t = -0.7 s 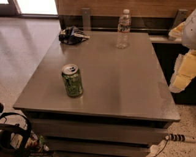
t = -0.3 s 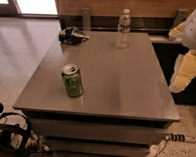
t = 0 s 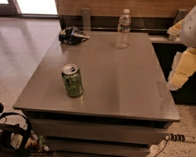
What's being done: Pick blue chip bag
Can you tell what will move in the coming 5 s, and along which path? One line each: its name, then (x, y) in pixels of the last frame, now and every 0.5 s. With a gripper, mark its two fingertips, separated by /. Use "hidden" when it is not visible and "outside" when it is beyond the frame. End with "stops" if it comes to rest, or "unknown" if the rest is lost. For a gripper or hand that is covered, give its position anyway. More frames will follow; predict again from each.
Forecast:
robot gripper with yellow fingers: (171, 88)/(168, 32) (140, 78)/(144, 30) (120, 67)/(130, 27) (109, 58)/(121, 23) (103, 55)/(117, 21) (93, 49)/(107, 18) (85, 45)/(98, 17) (80, 43)/(91, 18) (77, 44)/(87, 21) (74, 45)/(83, 23) (71, 47)/(80, 26)

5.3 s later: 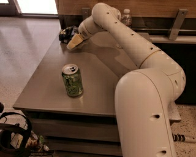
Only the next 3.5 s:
blue chip bag: (73, 36) (71, 36) (68, 36) (66, 36) (65, 36) (63, 35) (62, 30) (61, 23)
robot gripper with yellow fingers: (69, 48)/(78, 27) (67, 46)/(74, 30) (66, 41)/(70, 32) (65, 40)/(67, 34) (65, 39)/(66, 34) (64, 38)/(65, 33) (63, 34)/(65, 29) (64, 27)/(65, 22)

